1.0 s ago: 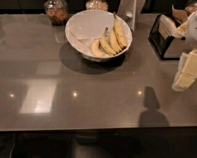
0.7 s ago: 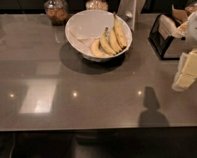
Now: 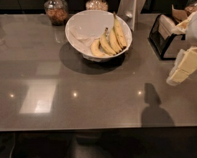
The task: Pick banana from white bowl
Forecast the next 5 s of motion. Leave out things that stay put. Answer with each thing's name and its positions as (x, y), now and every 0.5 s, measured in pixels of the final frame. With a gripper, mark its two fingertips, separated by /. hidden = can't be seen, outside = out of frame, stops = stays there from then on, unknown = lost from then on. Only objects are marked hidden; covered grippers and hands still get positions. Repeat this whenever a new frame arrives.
robot gripper: (171, 82)/(172, 31) (152, 67)/(160, 22) (133, 53)/(143, 15) (123, 46)/(134, 10) (117, 43)/(130, 8) (109, 38)/(125, 8) (105, 32)/(120, 11) (108, 31)/(122, 14) (110, 31)/(123, 17) (111, 31)/(123, 18) (111, 30)/(121, 19)

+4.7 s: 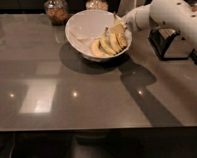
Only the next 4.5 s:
long yellow banana: (120, 31) (120, 31) (120, 31) (120, 32) (121, 32) (121, 31) (121, 28) (122, 26) (125, 26) (126, 27)
robot gripper: (111, 30)/(122, 19) (111, 30)/(121, 20) (112, 30)/(119, 21) (113, 30)/(118, 22) (114, 30)/(119, 23) (114, 29)/(119, 21) (114, 24)/(119, 15) (115, 20)/(119, 10) (118, 19)/(123, 10) (120, 19)/(125, 10)

